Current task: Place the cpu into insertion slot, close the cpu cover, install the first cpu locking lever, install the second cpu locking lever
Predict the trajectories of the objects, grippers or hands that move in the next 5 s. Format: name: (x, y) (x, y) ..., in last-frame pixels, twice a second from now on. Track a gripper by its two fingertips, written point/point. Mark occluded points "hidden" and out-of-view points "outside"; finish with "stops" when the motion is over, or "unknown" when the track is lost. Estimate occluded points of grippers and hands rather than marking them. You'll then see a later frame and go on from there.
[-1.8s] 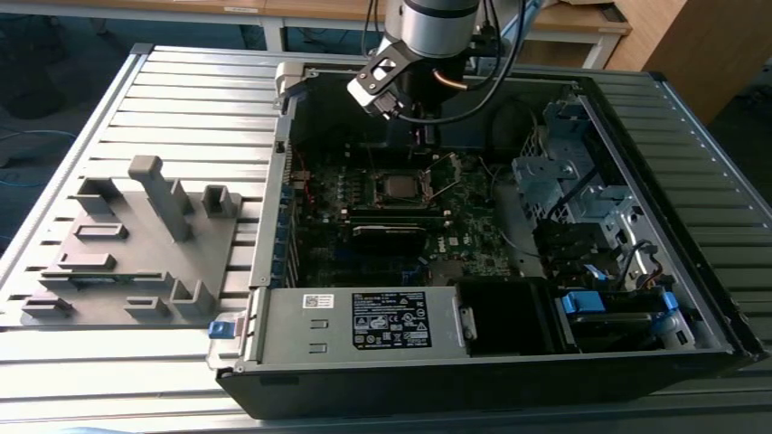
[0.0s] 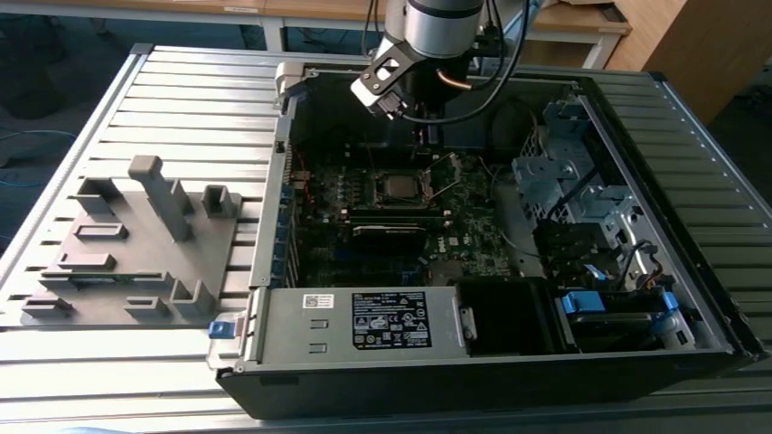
gripper: (422, 163)/(422, 162) (424, 163)/(424, 162) (424, 162)/(424, 162) (426, 162)/(426, 162) (430, 162)/(430, 162) (430, 162)/(430, 161) (430, 161)/(430, 161) (430, 161)/(430, 161) (432, 161)/(432, 161) (436, 161)/(436, 160) (439, 161)/(439, 160)

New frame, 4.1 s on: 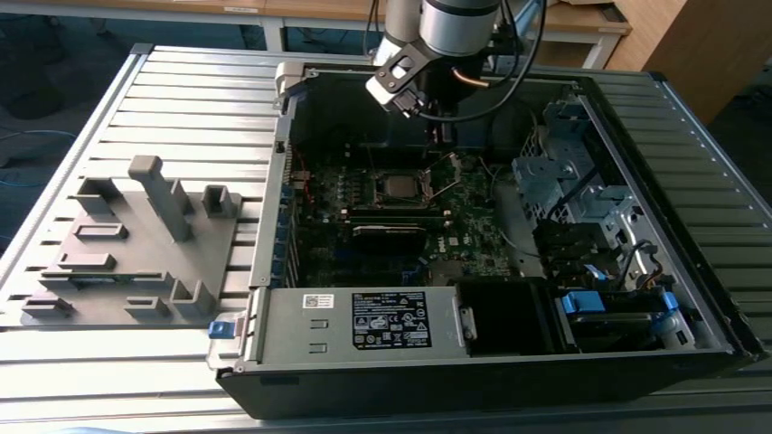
gripper: (433, 161)/(433, 161) (436, 161)/(436, 160) (440, 161)/(440, 160) (443, 161)/(443, 160) (447, 160)/(447, 160) (450, 160)/(450, 160) (450, 160)/(450, 160) (450, 160)/(450, 160) (453, 160)/(453, 160) (458, 160)/(458, 160) (462, 160)/(462, 160)

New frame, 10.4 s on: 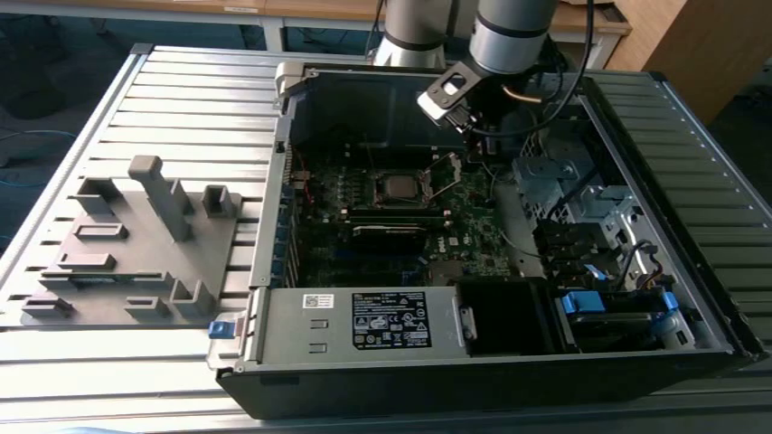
metal CPU socket cover: (443, 175) (442, 174) (439, 173) (437, 172) (435, 170) (432, 170) (429, 169) (424, 169) (418, 170) (411, 173) (401, 185)
gripper: (470, 168)/(470, 168) (467, 168)/(467, 168) (463, 168)/(462, 168) (458, 169)/(458, 168) (454, 169)/(454, 169) (450, 169)/(450, 169) (446, 169)/(446, 169) (442, 170)/(442, 169) (439, 170)/(439, 170) (435, 170)/(435, 170) (431, 170)/(431, 170)

